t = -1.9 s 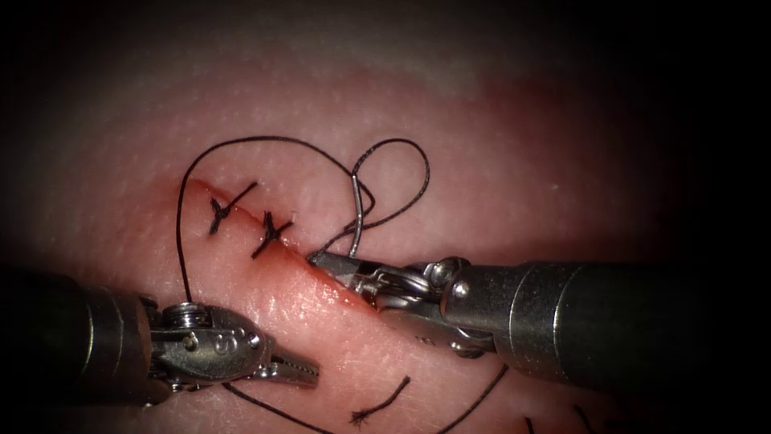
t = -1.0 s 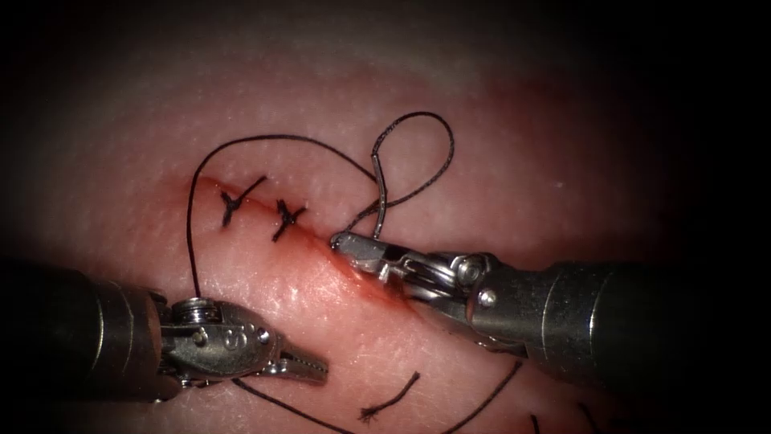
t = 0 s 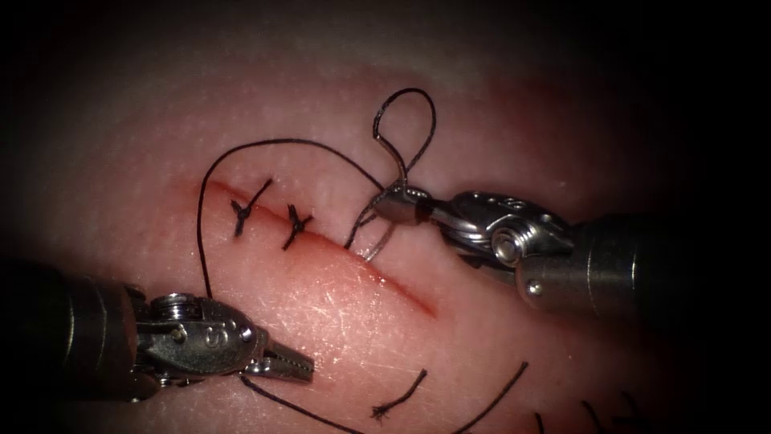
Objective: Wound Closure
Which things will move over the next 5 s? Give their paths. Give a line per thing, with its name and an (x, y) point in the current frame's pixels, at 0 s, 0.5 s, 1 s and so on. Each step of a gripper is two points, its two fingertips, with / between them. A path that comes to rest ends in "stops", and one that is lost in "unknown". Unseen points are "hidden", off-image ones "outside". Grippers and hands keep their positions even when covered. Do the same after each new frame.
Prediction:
curved suture needle: (388, 200) (366, 198) (369, 200) (371, 205) (366, 203) (373, 191) (376, 175) (355, 189) (358, 212) (365, 219) (359, 231)
black suture thread: (322, 250) (316, 249) (317, 248) (319, 245) (318, 243) (321, 237) (325, 231) (319, 233) (320, 239) stops
left gripper: (314, 364)/(311, 381) (307, 342)/(304, 359) (299, 328)/(297, 345) (295, 330)/(292, 347) (294, 334)/(290, 351) (297, 337)/(293, 353) (300, 337)/(297, 353) (297, 341)/(295, 358) (295, 344)/(293, 361) stops
right gripper: (372, 206)/(379, 194) (349, 189)/(357, 177) (352, 179)/(359, 166) (358, 175)/(364, 162) (352, 174)/(359, 160) (356, 163)/(364, 151) (355, 147)/(363, 136) (325, 162)/(332, 156) (332, 182)/(338, 178) (346, 187)/(352, 182) (338, 203)/(343, 199)

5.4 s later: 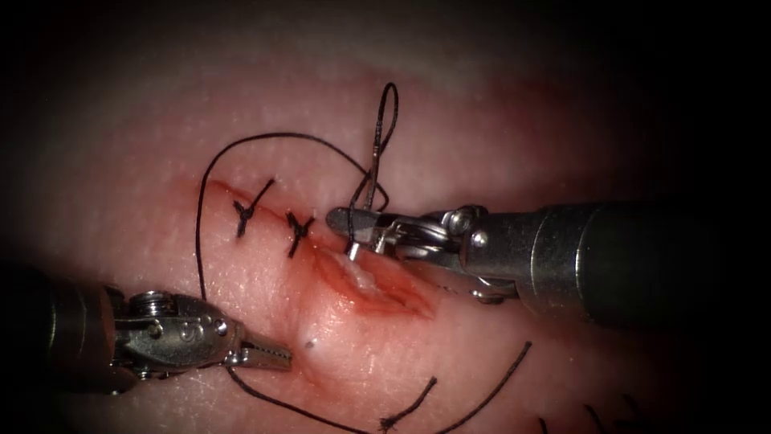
curved suture needle: (352, 244) (345, 257) (357, 246) (369, 232) (379, 208) (374, 203) (379, 198) (370, 218) (360, 245) (346, 259) (336, 269)
black suture thread: (318, 248) (314, 253) (320, 247) (326, 244) (326, 243) (323, 243) (328, 242) (326, 246) (328, 252) (320, 257) (313, 266)
right gripper: (326, 219)/(333, 216) (314, 231)/(320, 228) (334, 228)/(340, 223) (353, 211)/(359, 206) (372, 182)/(378, 176) (367, 177)/(373, 170) (367, 176)/(373, 170) (358, 200)/(364, 195) (354, 224)/(360, 219) (334, 241)/(339, 236) (317, 285)/(322, 278)

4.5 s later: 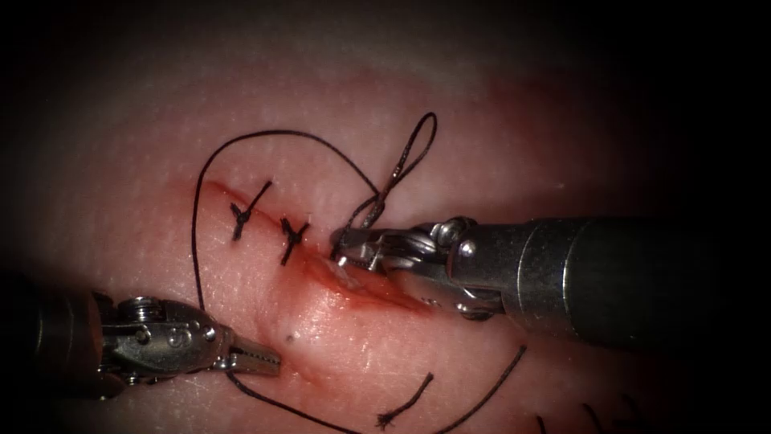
curved suture needle: (346, 259) (336, 269) (346, 261) (357, 252) (359, 252) (359, 248) (352, 258) (343, 272) (332, 286) (318, 301) (308, 310)
black suture thread: (320, 257) (313, 266) (318, 264) (323, 262) (326, 261) (326, 261) (323, 265) (320, 269) (318, 274) (317, 280) (315, 282)
left gripper: (281, 358)/(277, 374) (287, 352)/(283, 368) (289, 348)/(286, 363) (291, 343)/(289, 359) (290, 344)/(287, 361) (288, 347)/(286, 363) (287, 355)/(285, 370) (287, 364)/(284, 380) stops
right gripper: (334, 241)/(339, 236) (317, 285)/(322, 278) (338, 275)/(361, 267) (360, 265)/(401, 255) (374, 221)/(417, 209) (372, 196)/(387, 188) (361, 206)/(368, 199) (347, 221)/(354, 216) (337, 243)/(343, 238) (329, 268)/(335, 263) (331, 277)/(337, 272)

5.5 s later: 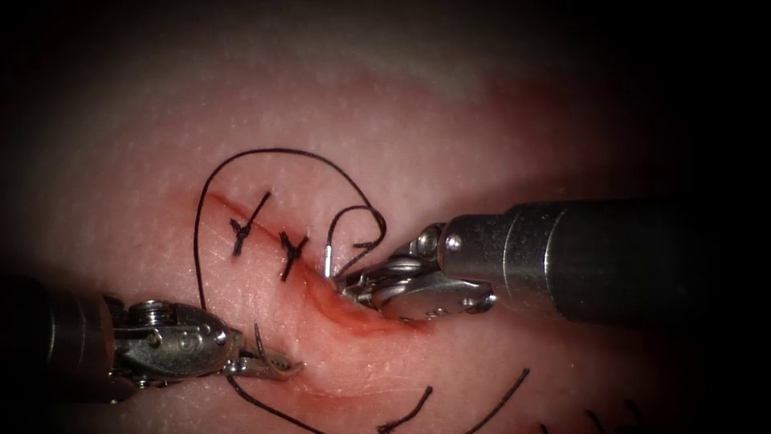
curved suture needle: (298, 319) (315, 304) (332, 289) (339, 278) (333, 274) (329, 268) (321, 263) (302, 252) (276, 220) (258, 182) (242, 140)
black suture thread: (313, 285) (316, 281) (320, 278) (321, 276) (320, 277) (317, 281) (310, 289) (306, 291) (306, 288) (307, 276) (305, 261)
left gripper: (290, 363)/(287, 379) (303, 345)/(299, 363) (315, 327)/(311, 348) (329, 303)/(323, 345) (341, 292)/(335, 342) (341, 301)/(337, 323) (333, 297)/(327, 315) (316, 282)/(308, 295) (294, 245)/(282, 261) (280, 207)/(267, 231) (262, 163)/(253, 193)
right gripper: (334, 287)/(339, 281) (362, 271)/(375, 262) (391, 255)/(412, 244) (412, 247)/(438, 234) (416, 255)/(443, 240) (411, 265)/(438, 248) (404, 270)/(432, 252) (398, 275)/(426, 256) (391, 275)/(420, 257) (361, 270)/(390, 245) (321, 270)/(351, 236)

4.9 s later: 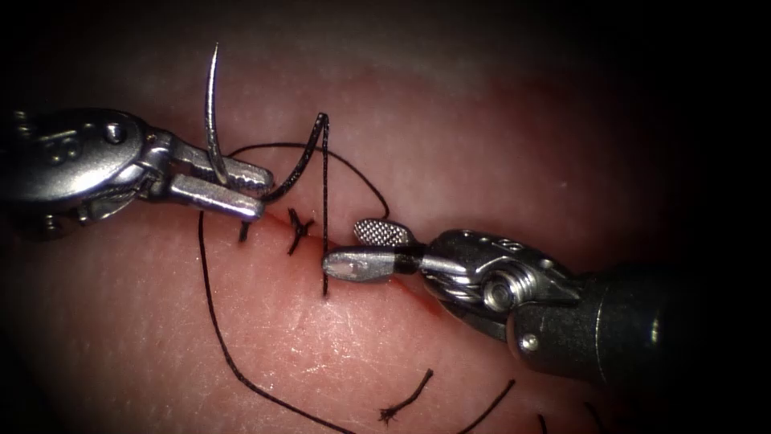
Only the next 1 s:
curved suture needle: (248, 154) (216, 82) (183, 10)
black suture thread: (306, 264) (301, 251) (295, 237)
left gripper: (271, 181)/(261, 211) (227, 92)/(220, 124) (183, 4)/(179, 36)
right gripper: (324, 264)/(354, 230) (307, 294)/(339, 257) (290, 324)/(323, 285)

